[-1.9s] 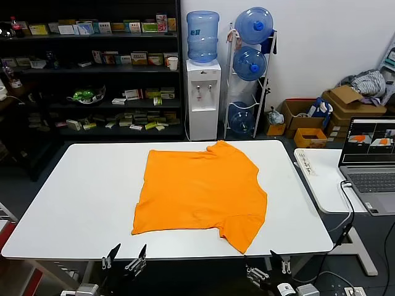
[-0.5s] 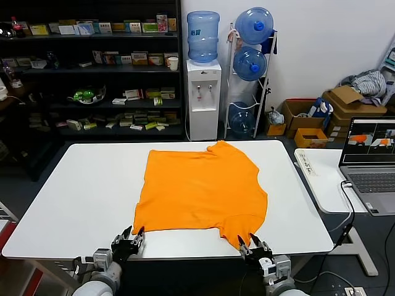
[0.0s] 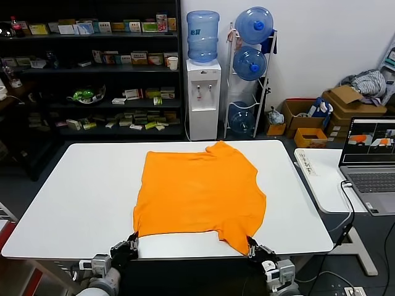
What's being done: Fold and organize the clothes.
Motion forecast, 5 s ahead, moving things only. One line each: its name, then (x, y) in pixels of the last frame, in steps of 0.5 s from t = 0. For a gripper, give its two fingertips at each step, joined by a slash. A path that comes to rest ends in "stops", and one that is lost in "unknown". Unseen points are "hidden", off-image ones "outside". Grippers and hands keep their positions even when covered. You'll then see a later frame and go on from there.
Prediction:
orange T-shirt: (201, 195) (203, 205) (203, 192) (202, 186) (202, 186) (202, 186) (202, 186) (202, 187) (201, 190) (200, 194) (201, 203)
robot's left gripper: (137, 228)/(139, 228) (134, 231)/(135, 231) (139, 207)/(140, 207) (140, 188)/(141, 188) (138, 187)/(144, 187) (131, 205)/(151, 205) (130, 208)/(152, 208) (136, 208)/(149, 208) (138, 208)/(139, 208) (129, 212)/(130, 212) (128, 241)/(130, 241)
robot's right gripper: (251, 236)/(249, 236) (259, 243)/(257, 243) (260, 206)/(258, 206) (253, 186)/(251, 186) (256, 181)/(246, 182) (277, 201)/(254, 204) (275, 211)/(253, 212) (267, 211)/(256, 211) (266, 212)/(264, 212) (272, 222)/(270, 222) (281, 244)/(279, 244)

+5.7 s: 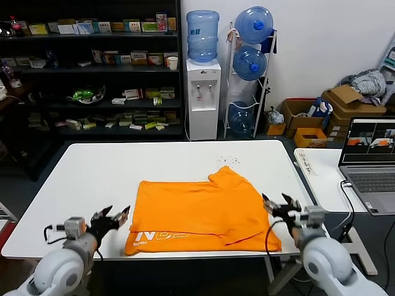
orange T-shirt: (203, 215) (203, 215) (203, 215) (203, 215) (203, 215) (203, 215) (203, 220) (204, 224) (204, 228) stops
robot's left gripper: (113, 209)/(131, 210) (122, 180)/(142, 179) (132, 178)/(150, 177) (136, 181)/(151, 181) (143, 182)/(147, 182) (143, 178)/(144, 178) (140, 179)/(141, 179) (141, 193)/(142, 194) (139, 204)/(140, 204) (129, 210)/(141, 212) (123, 221)/(146, 223)
robot's right gripper: (283, 191)/(263, 191) (253, 170)/(233, 169) (244, 172)/(225, 172) (239, 175)/(228, 175) (233, 171)/(231, 171) (237, 167)/(235, 167) (247, 176)/(246, 176) (260, 191)/(258, 191) (264, 202)/(262, 202) (275, 209)/(261, 209) (293, 207)/(267, 207)

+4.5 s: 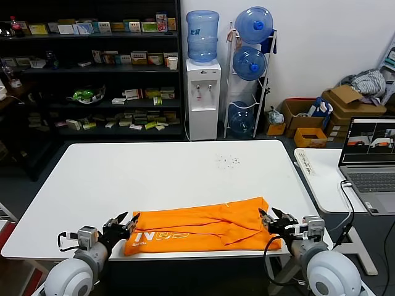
orange T-shirt: (204, 228) (204, 228) (204, 228) (203, 228) (186, 225) (125, 218) (117, 217) (122, 217) (127, 218) stops
robot's left gripper: (129, 210)/(141, 212) (123, 221)/(146, 223) (131, 225)/(145, 226) (139, 223)/(141, 223) (128, 214)/(129, 214) (63, 197)/(65, 198) (40, 192)/(42, 193) (108, 199)/(110, 199) (141, 201)/(143, 201) (133, 203)/(146, 202) (89, 199)/(111, 199)
robot's right gripper: (275, 209)/(261, 209) (293, 207)/(267, 207) (298, 206)/(271, 206) (297, 207)/(271, 207) (295, 204)/(269, 204) (288, 199)/(263, 198) (288, 199)/(263, 199) (290, 206)/(265, 204) (288, 207)/(263, 205) stops

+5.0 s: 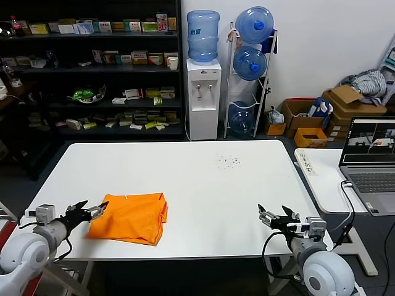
orange T-shirt: (129, 218) (129, 218) (129, 218) (119, 215) (105, 211) (86, 209) (42, 210) (110, 210) (158, 213) (185, 216) (191, 220)
robot's left gripper: (89, 199)/(111, 199) (85, 207)/(105, 208) (91, 211)/(107, 212) (100, 210)/(104, 211) (107, 195)/(109, 196) (56, 186)/(57, 186) (30, 186)/(32, 186) (133, 202)/(134, 202) (192, 199)/(194, 199) (214, 204)/(215, 203) (188, 189)/(200, 188)
robot's right gripper: (285, 207)/(261, 205) (285, 207)/(261, 205) (285, 208)/(261, 206) (285, 208)/(261, 206) (283, 207)/(259, 205) (278, 204)/(254, 202) (276, 205)/(253, 203) (284, 212)/(260, 209) (284, 214)/(261, 210) (284, 212)/(261, 208) (290, 194)/(265, 194)

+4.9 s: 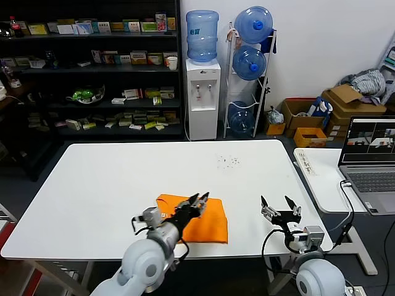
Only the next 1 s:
robot's left gripper: (201, 193)/(212, 191) (110, 198)/(133, 198) (75, 208)/(101, 210)
robot's right gripper: (288, 197)/(264, 196) (306, 199)/(280, 201) (315, 202)/(288, 205)

